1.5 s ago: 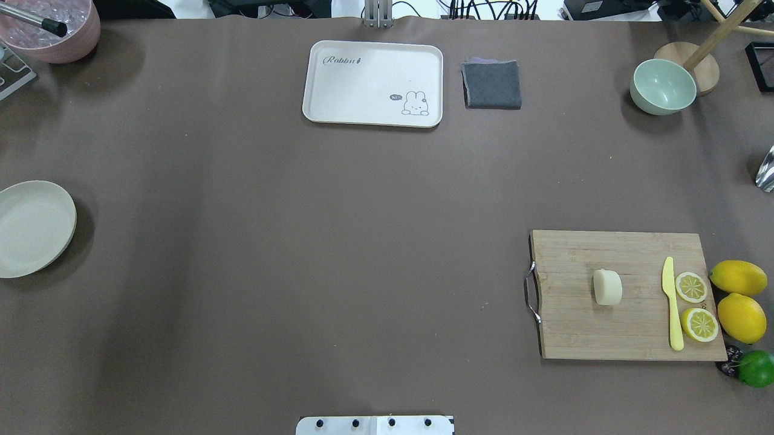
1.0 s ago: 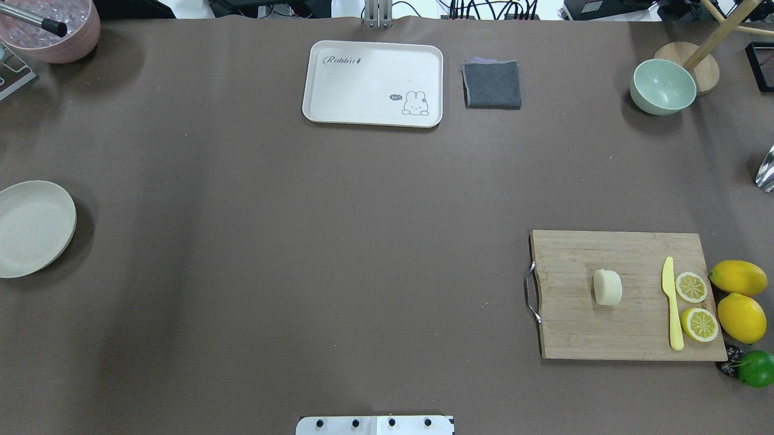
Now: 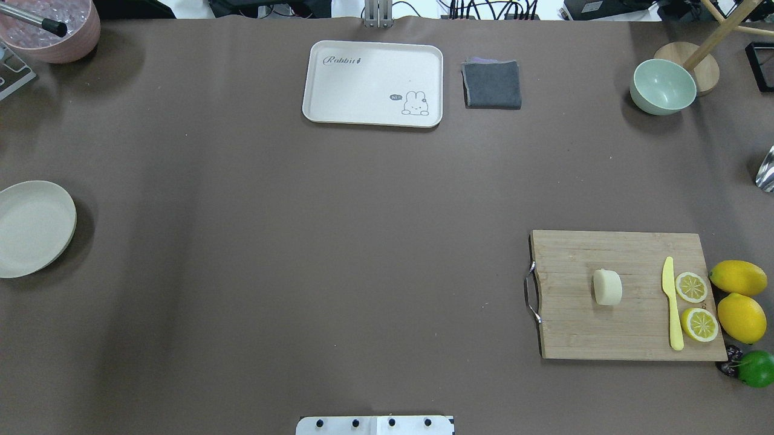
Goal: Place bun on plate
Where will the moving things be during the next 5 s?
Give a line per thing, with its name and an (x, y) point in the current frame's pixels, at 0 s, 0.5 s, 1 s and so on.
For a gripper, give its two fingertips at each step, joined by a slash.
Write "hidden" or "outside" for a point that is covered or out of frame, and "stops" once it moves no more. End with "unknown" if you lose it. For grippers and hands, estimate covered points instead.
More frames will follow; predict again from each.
round white plate: (24, 228) (24, 228) (24, 228) (24, 228) (24, 228) (24, 228) (24, 228) (25, 229) (29, 231) (32, 233) (47, 186)

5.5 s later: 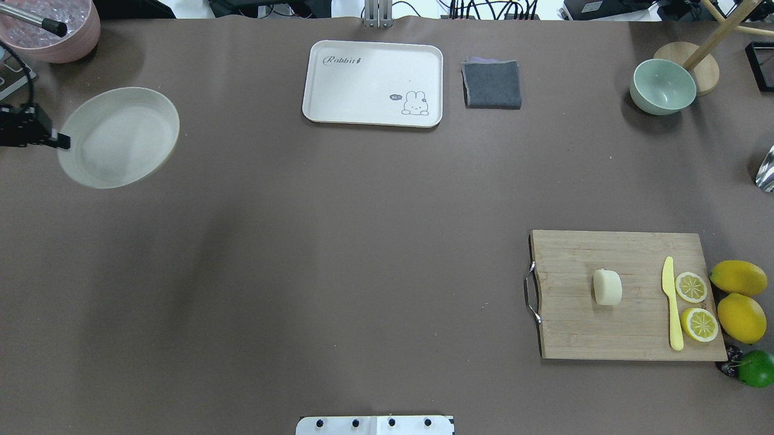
round white plate: (118, 138) (268, 160) (355, 201) (375, 216) (379, 224) (383, 232) stops
small white bun: (607, 286) (607, 286) (607, 286) (607, 286) (607, 286) (607, 286) (605, 283) (593, 278) (528, 261) (463, 244) (415, 235)
robot's left gripper: (69, 146)/(71, 145) (216, 172)/(218, 171) (310, 212)/(312, 211) (336, 244)/(338, 243) (319, 238)/(343, 227) (300, 220)/(340, 203) (285, 206)/(326, 188) (281, 200)/(322, 182) (232, 177)/(275, 163) (163, 158)/(208, 150) (144, 148)/(189, 140)
robot's right gripper: outside (670, 145)/(715, 141) (587, 194)/(634, 194) (569, 223)/(616, 222) (582, 241)/(628, 240) (584, 269)/(630, 266) (584, 283)/(626, 280) (597, 272)/(606, 272) (549, 246)/(556, 245) (457, 231)/(462, 231) (410, 231)/(415, 231)

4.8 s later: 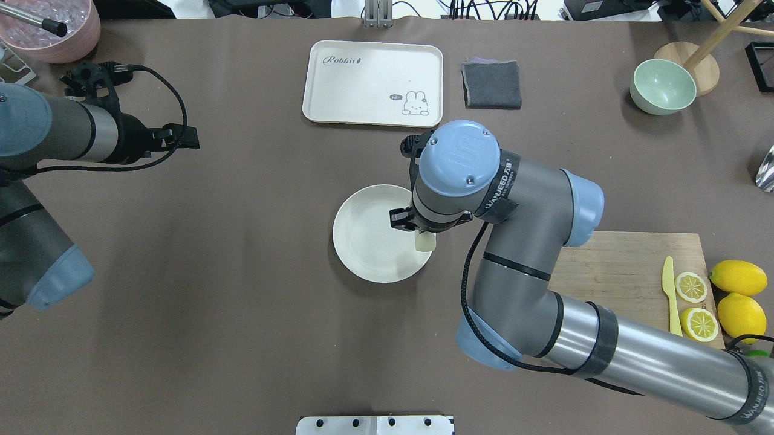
small white bun: (424, 234) (402, 235) (385, 237) stops
robot's left gripper: (150, 151)/(195, 144) (128, 147)/(174, 139) (122, 150)/(168, 142) (119, 154)/(165, 145) (108, 176)/(153, 168) outside/(34, 161) outside outside outside stops
robot's right gripper: (423, 229)/(428, 229) (391, 230)/(396, 229) (381, 234)/(398, 233) (364, 236)/(410, 233) (407, 180)/(458, 181) (615, 117)/(667, 107) outside outside outside outside outside

